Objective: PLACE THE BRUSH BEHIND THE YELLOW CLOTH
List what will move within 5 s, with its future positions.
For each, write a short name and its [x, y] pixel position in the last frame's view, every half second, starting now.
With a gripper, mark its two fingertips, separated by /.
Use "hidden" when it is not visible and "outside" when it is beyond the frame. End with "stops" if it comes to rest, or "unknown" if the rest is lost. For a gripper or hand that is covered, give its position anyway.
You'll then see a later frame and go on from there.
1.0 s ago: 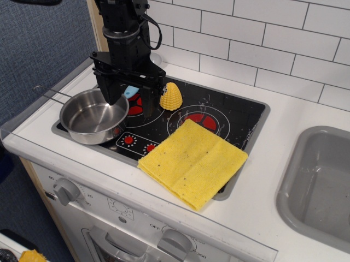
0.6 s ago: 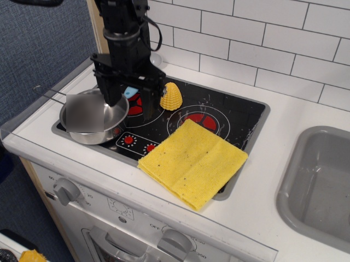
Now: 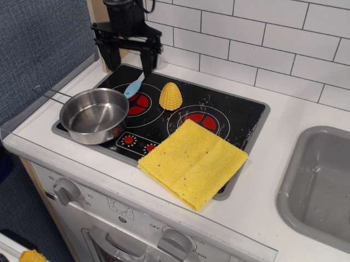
brush with light blue handle: [144, 75] [144, 75] [144, 75] [145, 75] [147, 76] [146, 45] [183, 71] [221, 97] [232, 111] [236, 109] [236, 109]
black robot gripper: [113, 70]/[148, 76] [112, 78]/[144, 84] [115, 89]/[148, 95] [123, 94]/[148, 99] [132, 96]/[147, 98] [129, 67]/[145, 71] [165, 92]/[183, 97] [202, 117]/[221, 123] [211, 131]/[229, 137] [204, 121]/[241, 134] [200, 109]/[240, 123]

